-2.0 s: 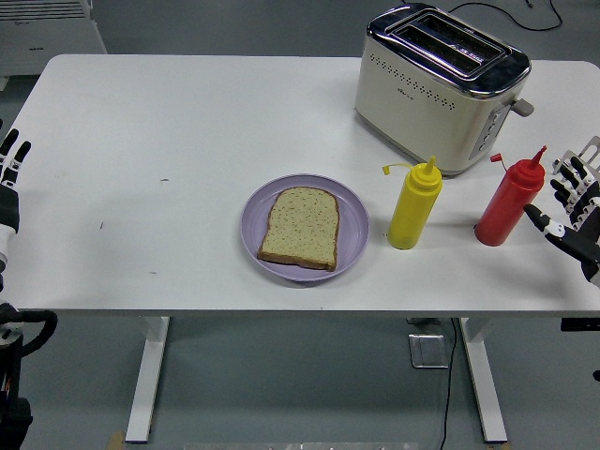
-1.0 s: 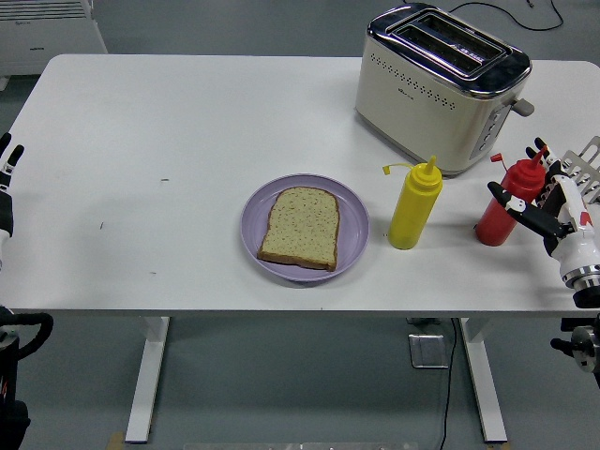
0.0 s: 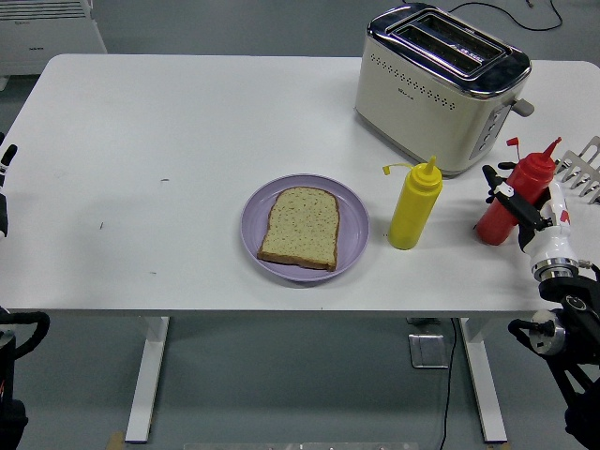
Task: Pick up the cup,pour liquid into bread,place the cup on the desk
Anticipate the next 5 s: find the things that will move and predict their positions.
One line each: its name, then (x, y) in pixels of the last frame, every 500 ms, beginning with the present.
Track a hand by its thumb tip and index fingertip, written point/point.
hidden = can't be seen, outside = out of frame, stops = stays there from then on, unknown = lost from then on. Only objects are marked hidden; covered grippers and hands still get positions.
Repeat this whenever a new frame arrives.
red squeeze bottle: (517, 198) (535, 189) (557, 136) (549, 68) (478, 41) (447, 61) (438, 73) (446, 52) (463, 18) (555, 24) (579, 94)
left robot hand: (14, 146)/(1, 134) (12, 147)/(0, 135) (11, 147)/(0, 135) (9, 147)/(0, 134) (6, 148)/(0, 136) (4, 147)/(0, 135) (2, 145)/(0, 133) (0, 147)/(0, 135) (2, 146)/(0, 134) (3, 147)/(0, 135) (8, 148)/(0, 136)
right robot hand: (486, 168)/(501, 166) (504, 157)/(519, 162) (513, 110)/(533, 112) (492, 62)/(520, 45) (433, 65)/(456, 9) (414, 93)/(413, 33) (408, 106)/(403, 49) (412, 87)/(409, 29) (417, 56)/(429, 0) (498, 14)/(518, 0) (552, 53)/(566, 56)

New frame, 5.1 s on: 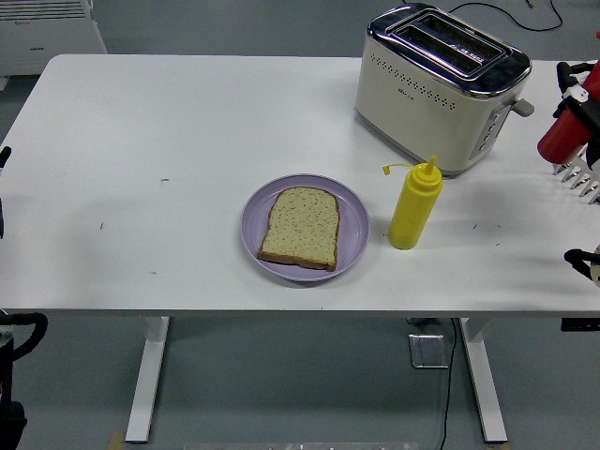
red squeeze bottle: (580, 112) (574, 148) (535, 180) (513, 192) (507, 194) (506, 196) (505, 198) (505, 204) stops
right robot hand: (562, 65)/(573, 69) (547, 112)/(558, 115) (505, 148)/(515, 151) (484, 161)/(492, 164) (481, 162)/(489, 165) (482, 164)/(488, 167) (482, 167)/(487, 169) (477, 182)/(484, 182) (472, 195)/(487, 174) (472, 191)/(491, 164) (469, 192)/(510, 154)

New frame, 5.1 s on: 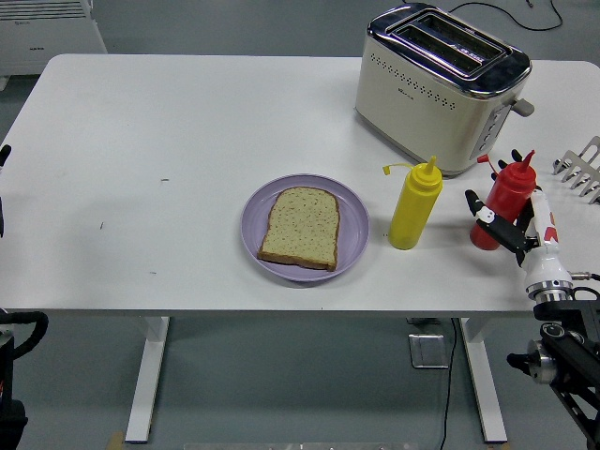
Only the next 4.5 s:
right robot hand: (469, 192)/(515, 152) (491, 202)/(541, 159) (524, 208)/(564, 173) outside outside outside outside outside outside outside

